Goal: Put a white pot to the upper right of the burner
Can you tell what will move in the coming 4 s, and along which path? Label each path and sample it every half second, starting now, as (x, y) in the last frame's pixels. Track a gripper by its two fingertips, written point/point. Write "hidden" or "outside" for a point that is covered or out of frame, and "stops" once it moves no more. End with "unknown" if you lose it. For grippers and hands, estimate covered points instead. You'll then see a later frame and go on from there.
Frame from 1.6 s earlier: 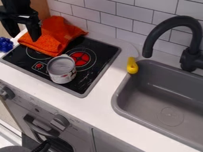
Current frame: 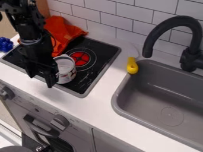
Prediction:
white can-like pot: (62, 69) (67, 64) (72, 60) (79, 55) (89, 50) (95, 45) stops
black robot gripper: (31, 77)/(50, 87) (40, 72)/(60, 81) (49, 67)/(69, 74) (59, 62)/(80, 69) (70, 57)/(91, 63) (76, 51)/(97, 57) (69, 52)/(89, 58) (54, 50)/(75, 56) (39, 48)/(60, 53)

